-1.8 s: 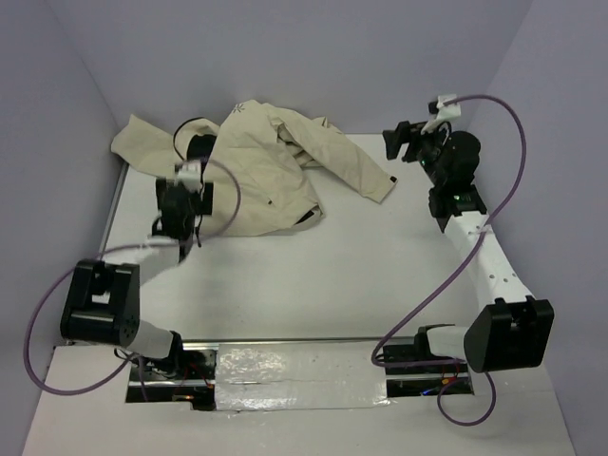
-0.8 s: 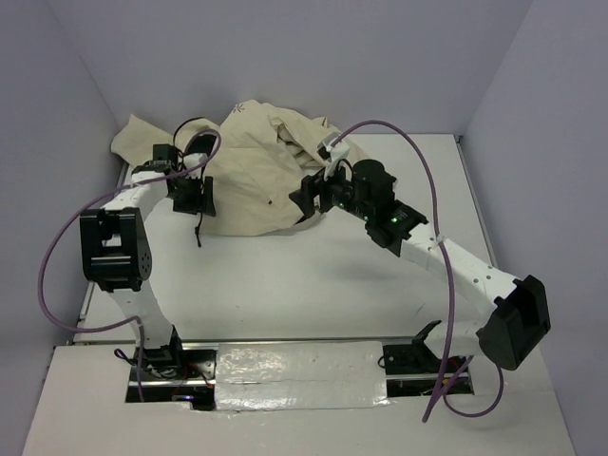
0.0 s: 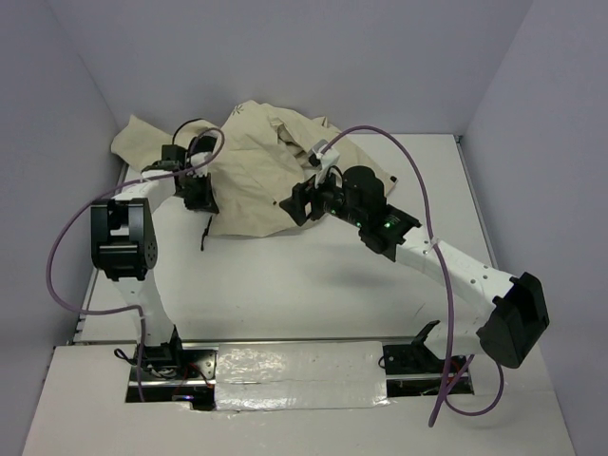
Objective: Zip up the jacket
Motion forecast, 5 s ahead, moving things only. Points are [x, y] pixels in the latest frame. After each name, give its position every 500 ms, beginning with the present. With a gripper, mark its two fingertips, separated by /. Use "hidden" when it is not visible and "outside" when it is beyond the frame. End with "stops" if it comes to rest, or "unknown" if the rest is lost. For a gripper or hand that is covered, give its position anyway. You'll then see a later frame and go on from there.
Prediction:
beige jacket with black lining: [255, 168] [257, 171] [258, 174] [258, 174] [258, 174] [258, 174] [258, 174] [259, 175] [260, 179] [261, 183] [261, 185]
robot's left gripper: [218, 210]/[218, 210] [260, 178]/[260, 178] [274, 191]/[274, 191] [272, 194]/[272, 194] [274, 199]/[274, 199] [274, 201]/[274, 201] [279, 203]/[279, 203] [280, 200]/[280, 200] [260, 195]/[263, 197] [263, 213]/[271, 222] [271, 207]/[276, 216]
robot's right gripper: [280, 203]/[299, 186] [267, 202]/[284, 189] [265, 213]/[284, 204] [262, 218]/[279, 211] [266, 212]/[286, 202] [270, 216]/[282, 209] [267, 215]/[287, 203] [272, 213]/[272, 213] [270, 219]/[270, 219] [270, 228]/[270, 228] [270, 229]/[270, 229]

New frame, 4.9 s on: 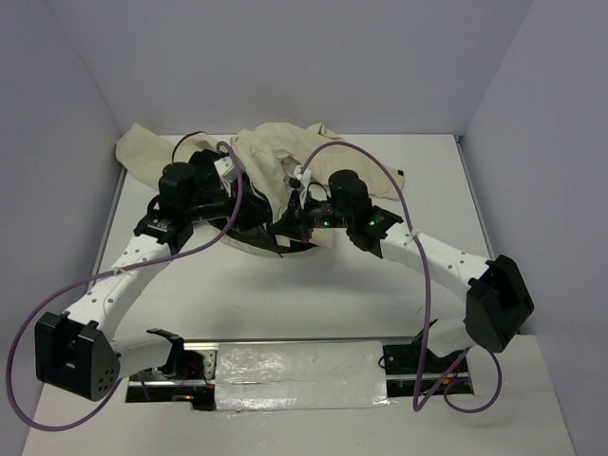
robot's left gripper: [270, 207]/[276, 216] [276, 212]/[276, 212] [269, 202]/[274, 218] [276, 204]/[280, 208] [275, 205]/[275, 205] [273, 208]/[273, 208] [279, 215]/[279, 215] [282, 224]/[282, 224] [283, 223]/[283, 223] stops
robot's right gripper: [270, 229]/[270, 229] [270, 227]/[270, 227] [274, 227]/[274, 227] [274, 227]/[274, 226] [273, 233]/[279, 218] [274, 229]/[286, 216] [278, 229]/[295, 226] [279, 246]/[294, 242] [277, 251]/[295, 245] [283, 246]/[285, 245] [286, 249]/[286, 249]

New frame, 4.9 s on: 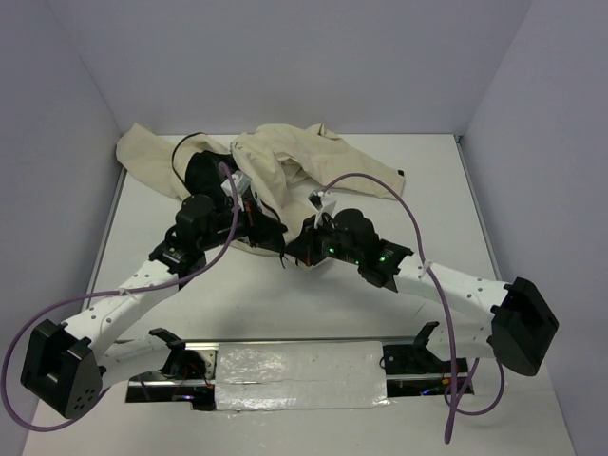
beige jacket with black lining: [262, 189] [263, 190] [263, 189] [262, 188] [262, 188] [262, 188] [265, 193] [268, 200] [269, 205] stops
robot's left gripper: [285, 225]/[285, 225] [258, 211]/[277, 222] [172, 208]/[196, 204] [174, 217]/[198, 210] [191, 229]/[201, 226] [199, 228]/[200, 228] [219, 206]/[219, 206] [237, 222]/[238, 222] [244, 216]/[244, 216] [246, 226]/[246, 226] [248, 231]/[248, 231]
robot's right gripper: [286, 248]/[286, 248] [291, 248]/[291, 248] [283, 243]/[283, 243] [280, 241]/[280, 241] [277, 239]/[277, 239] [278, 239]/[278, 239] [270, 231]/[270, 231] [267, 234]/[267, 234] [267, 238]/[267, 238] stops

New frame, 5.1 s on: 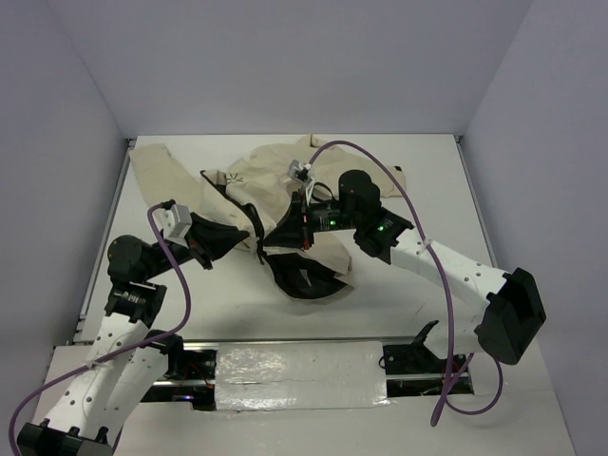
robot's right gripper: [263, 240]/[263, 240] [263, 237]/[263, 237] [264, 236]/[264, 236] [265, 237]/[265, 237] [266, 238]/[266, 238] [266, 238]/[266, 238] [266, 238]/[266, 238] [265, 237]/[265, 237] [263, 235]/[263, 235] [262, 227]/[262, 227] [263, 223]/[263, 223]

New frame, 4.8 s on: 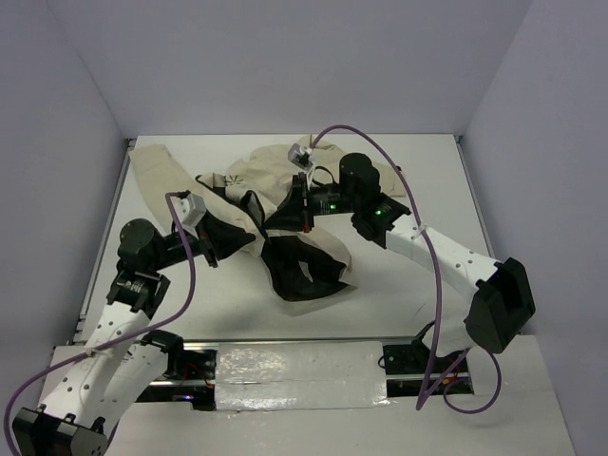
robot's left gripper: [255, 235]/[255, 235] [253, 234]/[253, 235] [252, 235]/[256, 241] [252, 240]/[253, 242] [248, 235]/[255, 248] [245, 233]/[253, 246] [245, 232]/[248, 237] [249, 236]/[249, 236] [252, 237]/[252, 237] [252, 247]/[252, 247] [252, 258]/[252, 258]
robot's right gripper: [263, 224]/[263, 224] [259, 225]/[259, 225] [253, 225]/[253, 225] [253, 226]/[253, 226] [254, 228]/[254, 228] [254, 228]/[254, 228] [254, 228]/[254, 228] [254, 229]/[254, 229] [255, 231]/[255, 230] [255, 211]/[269, 208] [249, 249]/[257, 248]

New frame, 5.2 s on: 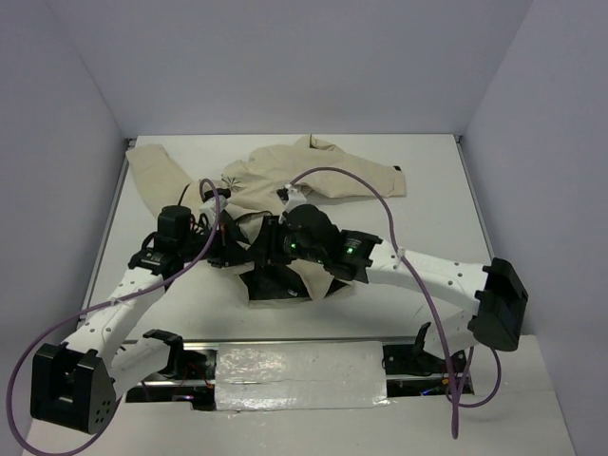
robot's right gripper: [246, 254]/[256, 253] [251, 276]/[260, 276] [254, 267]/[262, 268] [250, 269]/[255, 269] [253, 273]/[254, 273] [263, 265]/[264, 265] [256, 238]/[256, 238] [266, 231]/[267, 231] [258, 289]/[258, 289] [256, 284]/[256, 284] [245, 279]/[245, 279]

